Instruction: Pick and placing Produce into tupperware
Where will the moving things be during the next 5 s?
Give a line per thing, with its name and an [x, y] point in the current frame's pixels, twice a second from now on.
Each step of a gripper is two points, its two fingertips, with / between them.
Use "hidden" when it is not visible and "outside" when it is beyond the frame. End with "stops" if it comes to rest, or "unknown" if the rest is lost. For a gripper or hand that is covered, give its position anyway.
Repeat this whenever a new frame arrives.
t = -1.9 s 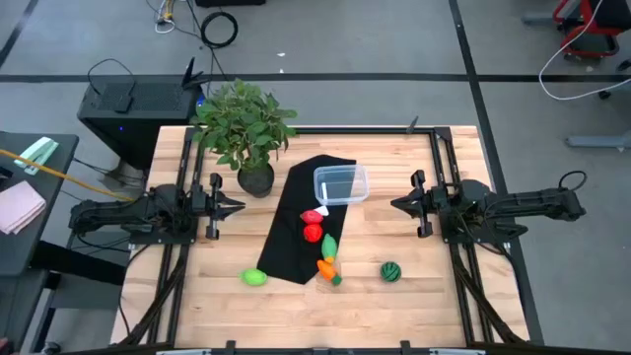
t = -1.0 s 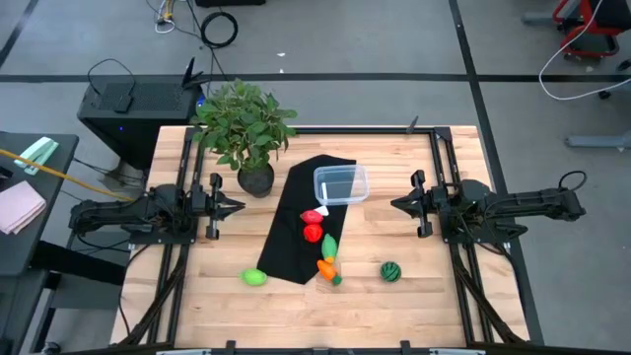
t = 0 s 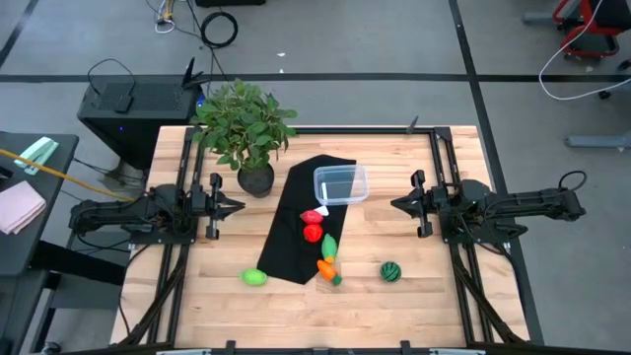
robot's left gripper: [246, 204]/[245, 207] [246, 205]/[245, 207] [246, 205]/[245, 207] [246, 204]/[245, 207] [246, 205]/[245, 207] [241, 200]/[240, 201] [218, 181]/[217, 183] [228, 192]/[227, 194] [269, 235]/[268, 236] [292, 270]/[292, 271] [304, 299]/[303, 301]
robot's right gripper: [390, 203]/[390, 201] [390, 203]/[390, 201] [390, 203]/[390, 201] [390, 203]/[390, 201] [391, 203]/[390, 201] [400, 194]/[399, 193] [421, 168]/[420, 167] [398, 158]/[398, 157] [397, 170]/[397, 169] [402, 201]/[401, 200] [415, 243]/[413, 242]

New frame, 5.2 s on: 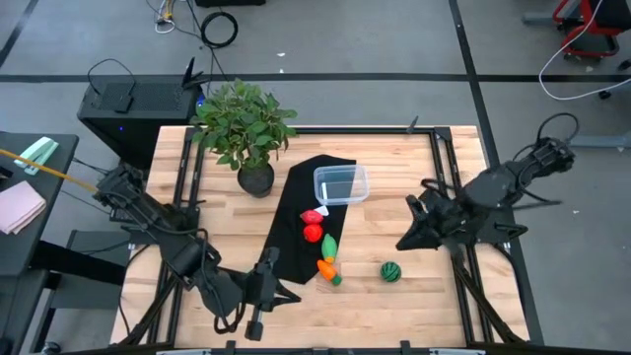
striped toy watermelon: [390, 271] [390, 271] [390, 271] hidden hidden hidden hidden hidden [435, 290] hidden hidden
robot's left gripper: [301, 300]/[300, 301] [295, 298]/[295, 301] [298, 294]/[297, 296] [299, 286]/[298, 292] [296, 284]/[296, 292] [296, 284]/[296, 292] [295, 283]/[295, 291] stops
robot's right gripper: [396, 250]/[396, 249] [404, 272]/[404, 272] [403, 284]/[403, 283] [393, 283]/[389, 270] [400, 287]/[390, 265] [403, 289]/[392, 267] [419, 287]/[408, 265] [430, 280]/[428, 257] [442, 296]/[440, 275] [444, 307]/[441, 284] [440, 313]/[437, 291]

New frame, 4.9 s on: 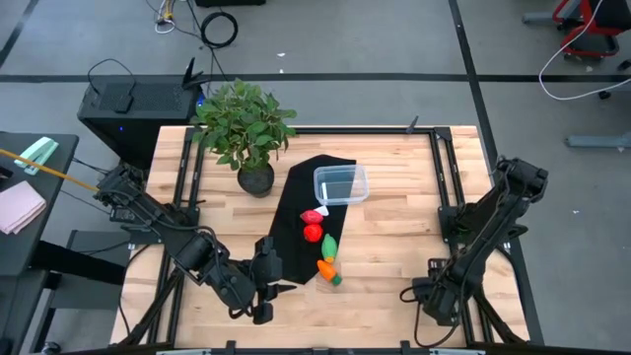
striped toy watermelon: hidden hidden hidden [366, 232] [353, 202] [342, 179] [335, 180] [329, 181] [328, 182] hidden [327, 184]
robot's right gripper: [439, 312]/[436, 290] [440, 312]/[437, 292] [417, 298]/[415, 279] [363, 240]/[367, 222] [344, 191]/[353, 177] [331, 181]/[341, 168] [327, 185]/[337, 171] [326, 187]/[335, 174] stops

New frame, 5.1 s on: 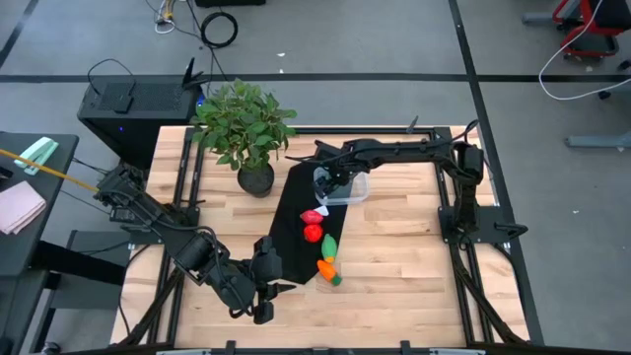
robot's left gripper: [296, 278]/[297, 286] [296, 278]/[297, 286] [295, 278]/[296, 286] [274, 279]/[275, 287] [255, 269]/[256, 287] [255, 267]/[255, 293] [255, 266]/[254, 291] [260, 262]/[259, 287] [258, 266]/[257, 289] [258, 271]/[257, 287] [250, 280]/[251, 296]
robot's right gripper: [323, 188]/[338, 178] [324, 189]/[338, 178] [335, 198]/[346, 183] [363, 230]/[372, 209] [360, 239]/[370, 218] stops

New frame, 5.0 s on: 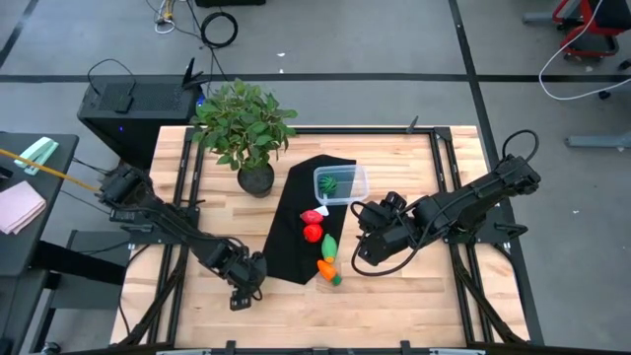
light green toy lime: hidden [259, 279] [281, 263] [298, 250] [327, 240] [360, 223] hidden hidden hidden hidden hidden
robot's left gripper: [250, 280]/[251, 296] [266, 276]/[267, 290] [290, 259]/[290, 273] [307, 240]/[307, 257] [342, 231]/[344, 250] [365, 210]/[368, 228] [377, 190]/[380, 208] [361, 171]/[366, 187] [350, 174]/[354, 188] [341, 177]/[345, 191] [333, 181]/[337, 196]
robot's right gripper: [358, 237]/[369, 217] [358, 238]/[368, 217] [371, 242]/[381, 220] [384, 248]/[395, 227] [391, 249]/[402, 228] [418, 270]/[431, 250] stops

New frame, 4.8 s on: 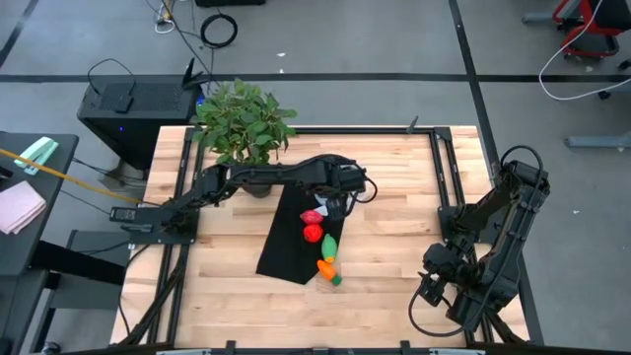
robot's left gripper: [334, 182]/[338, 196] [333, 181]/[337, 196] [341, 185]/[344, 200] [361, 240]/[359, 257] [339, 276]/[328, 291] [320, 282]/[312, 297] [337, 305]/[331, 318] [361, 325]/[358, 333] [402, 309]/[401, 312] [392, 296]/[392, 298] [346, 289]/[345, 291]
robot's right gripper: [420, 273]/[433, 254] [420, 273]/[433, 254] [420, 273]/[433, 254] [419, 273]/[433, 254] [414, 278]/[428, 260] [391, 292]/[403, 276] [378, 289]/[390, 274] [386, 295]/[397, 278] [403, 303]/[412, 284] [409, 306]/[417, 286] [410, 308]/[418, 288]

